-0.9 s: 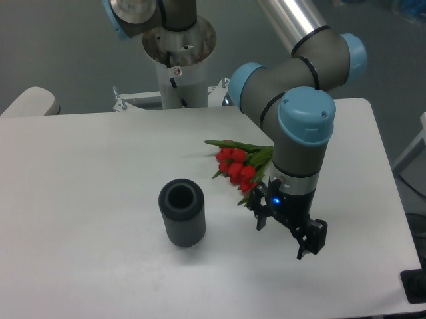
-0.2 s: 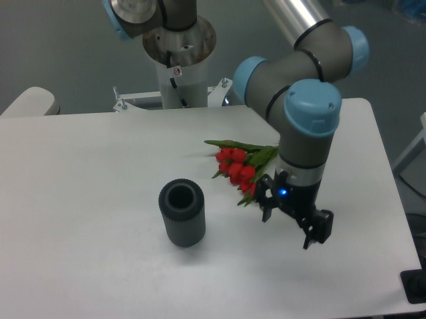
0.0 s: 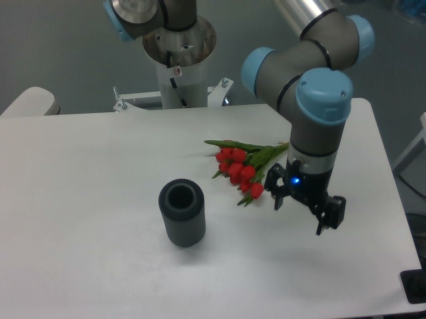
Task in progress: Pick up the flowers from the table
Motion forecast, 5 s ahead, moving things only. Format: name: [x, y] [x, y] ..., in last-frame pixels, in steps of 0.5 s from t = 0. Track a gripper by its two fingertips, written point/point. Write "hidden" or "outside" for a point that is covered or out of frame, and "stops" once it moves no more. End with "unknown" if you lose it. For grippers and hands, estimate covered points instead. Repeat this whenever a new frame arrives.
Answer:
red tulip bouquet: [254, 160] [254, 160] [254, 160] [254, 160] [254, 160] [254, 160] [255, 161] [257, 162] [261, 164] [283, 170] [295, 181]
gripper: [319, 230]/[281, 208] [336, 195]/[305, 171] [322, 173]/[298, 148] [308, 162]/[288, 137] [295, 160]/[275, 136] [288, 160]/[268, 137] [280, 163]/[261, 140] [271, 161]/[261, 149] [276, 162]/[270, 155] [305, 168]/[299, 161] [326, 180]/[319, 173]

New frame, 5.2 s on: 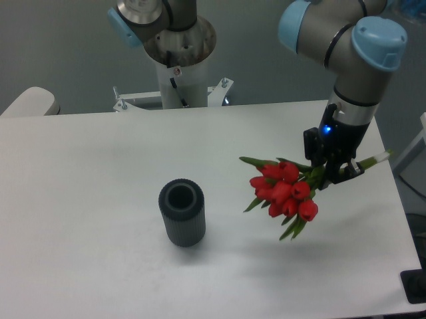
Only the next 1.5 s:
red tulip bouquet: [297, 187] [279, 209] [271, 217] [267, 220]
gripper: [323, 188]/[315, 180] [305, 211]/[296, 205] [283, 229]/[275, 222] [280, 228]/[271, 221]

